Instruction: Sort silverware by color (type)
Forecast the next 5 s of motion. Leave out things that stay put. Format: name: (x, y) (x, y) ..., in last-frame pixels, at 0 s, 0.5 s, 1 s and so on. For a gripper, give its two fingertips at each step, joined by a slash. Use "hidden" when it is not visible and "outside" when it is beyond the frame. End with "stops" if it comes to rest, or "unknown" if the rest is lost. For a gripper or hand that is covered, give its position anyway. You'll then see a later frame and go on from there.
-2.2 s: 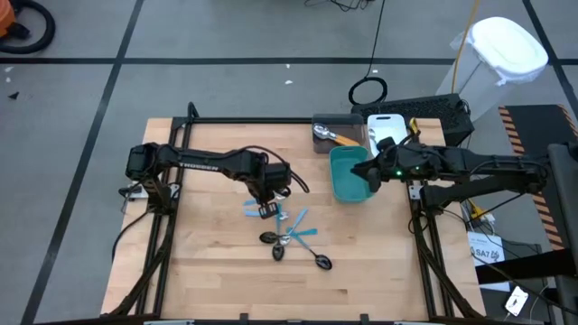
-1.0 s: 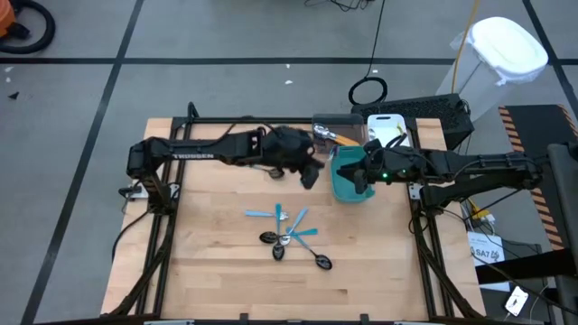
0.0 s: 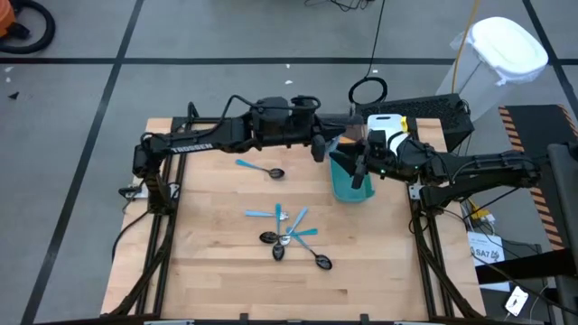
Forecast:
fork with light blue handle: (340, 131) (352, 131) (357, 133) (361, 135) (360, 136) (354, 137) (352, 141) (350, 144) (346, 151) (341, 159) (341, 170)
robot's left gripper: (344, 128)/(344, 128) (354, 132)/(354, 132) (353, 129)/(355, 134) (353, 138)/(354, 144) (351, 138)/(349, 145) (354, 147)/(350, 156) (349, 133)/(346, 140) (346, 126)/(340, 138) (347, 122)/(342, 136) (350, 136)/(343, 150) (347, 144)/(340, 158)
robot's right gripper: (330, 153)/(334, 146) (333, 152)/(335, 148) (345, 152)/(346, 150) (348, 158)/(348, 157) (346, 160)/(345, 158) (339, 161)/(339, 159) (339, 162)/(339, 160) (339, 171)/(339, 169) (340, 174)/(339, 173) (334, 186)/(333, 185) (337, 197)/(336, 196)

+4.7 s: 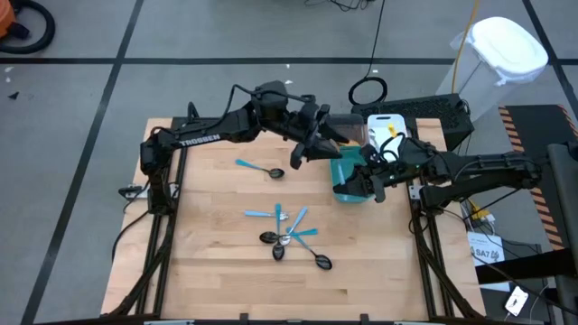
fork with light blue handle: (339, 164) (343, 175) (345, 177) (345, 180) (345, 183) (346, 180) (344, 174) (338, 167) (341, 159) (346, 164) (347, 165)
robot's left gripper: (349, 143)/(342, 157) (344, 146)/(337, 158) (342, 152)/(339, 157) (342, 159)/(342, 159) (341, 161)/(340, 161) (343, 157)/(343, 157) (336, 154)/(337, 154) (320, 145)/(320, 145) (325, 143)/(325, 143) (329, 148)/(330, 148) (330, 152)/(330, 152)
robot's right gripper: (334, 191)/(334, 189) (339, 196)/(338, 195) (341, 195)/(340, 194) (341, 196)/(340, 195) (339, 194)/(338, 193) (344, 203)/(348, 200) (349, 197)/(356, 191) (351, 195)/(357, 184) (352, 179)/(359, 168) (353, 177)/(360, 165) (353, 175)/(357, 169)

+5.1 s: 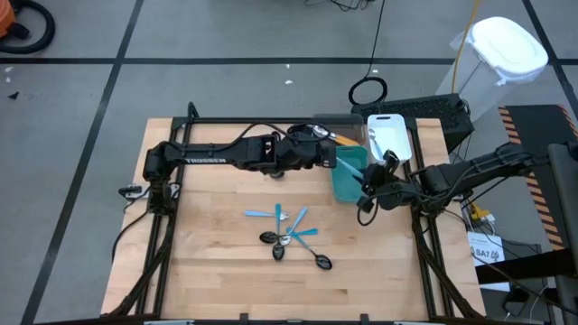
fork with light blue handle: (347, 165) (347, 166) (357, 161) (363, 156) (371, 150) (389, 137) (391, 135) (389, 135) (386, 136) (379, 141) (379, 142)
robot's left gripper: (330, 152)/(330, 152) (328, 153)/(333, 153) (314, 145)/(324, 148) (313, 144)/(321, 150) (310, 140)/(316, 147) (308, 133)/(313, 141) (305, 126)/(311, 135) (301, 147)/(305, 158) (308, 155)/(311, 166) stops
robot's right gripper: (353, 175)/(356, 171) (354, 176)/(356, 174) (365, 174)/(367, 172) (368, 172)/(371, 170) (370, 171)/(373, 170) (384, 160)/(387, 160) (400, 150)/(403, 149) (396, 151)/(399, 151) stops

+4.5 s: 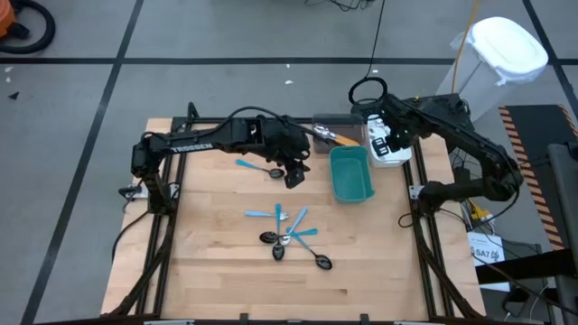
robot's left gripper: (306, 159)/(309, 170) (305, 158)/(309, 168) (304, 162)/(308, 173) (303, 169)/(306, 180) (303, 169)/(306, 180) (303, 169)/(306, 180) (303, 168)/(306, 179) (304, 168)/(306, 179) (304, 190)/(305, 201) (287, 204)/(288, 215) (262, 204)/(261, 214)
robot's right gripper: (394, 147)/(396, 146) (395, 149)/(398, 147) (390, 149)/(393, 147) (390, 148)/(392, 147) (389, 148)/(392, 147) (387, 149)/(394, 145) (382, 145)/(391, 142) (369, 159)/(377, 156) (354, 172)/(361, 167) (355, 185)/(362, 179) (363, 196)/(371, 190)

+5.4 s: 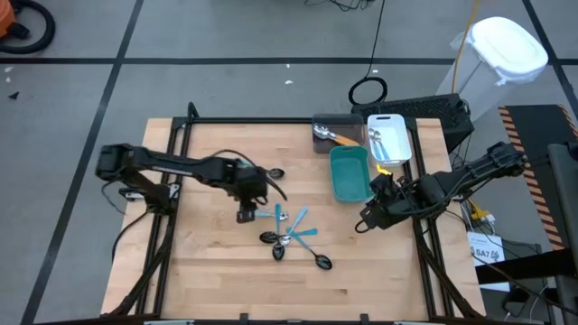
fork with light blue handle: (266, 214) (266, 214) (266, 214) (266, 214) (266, 214) (266, 214) (266, 214) (263, 213) (256, 211) (264, 201) (285, 173)
robot's left gripper: (257, 199)/(257, 209) (254, 197)/(254, 207) (263, 208)/(261, 218) (264, 215)/(263, 226) (266, 215)/(264, 225) (268, 209)/(267, 219) (267, 211)/(266, 217) (265, 214)/(265, 214) (255, 211)/(255, 211) (265, 203)/(264, 203) (289, 178)/(289, 179)
robot's right gripper: (367, 202)/(375, 196) (362, 198)/(370, 192) (359, 200)/(366, 194) (361, 199)/(369, 193) (360, 197)/(368, 191) (361, 197)/(368, 191) (361, 195)/(368, 190) (362, 195)/(370, 189) (361, 190)/(369, 185) (358, 188)/(366, 183) (353, 187)/(361, 182)

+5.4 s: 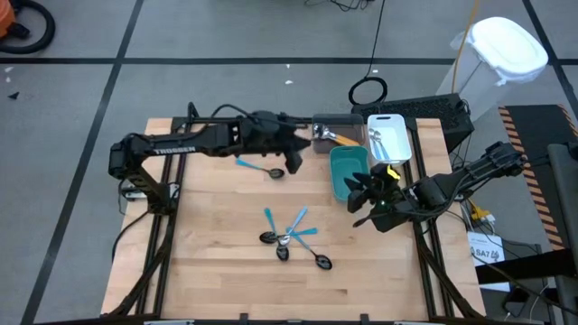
fork with light blue handle: (304, 143) (316, 131) (319, 132) (320, 133) (319, 136) (319, 140) stops
robot's left gripper: (309, 143)/(310, 144) (320, 127)/(320, 127) (324, 127)/(324, 127) (324, 127)/(324, 127) (322, 129)/(323, 130) (322, 146)/(322, 148) (322, 136)/(320, 144) (320, 140)/(321, 149) (322, 143)/(323, 150) (328, 147)/(329, 152) (329, 141)/(329, 145)
robot's right gripper: (345, 177)/(353, 172) (335, 163)/(342, 157) (324, 149)/(333, 144) (307, 150)/(314, 144) (308, 148)/(309, 147) (308, 166)/(309, 165) (310, 168)/(311, 167) (310, 163)/(311, 162) stops

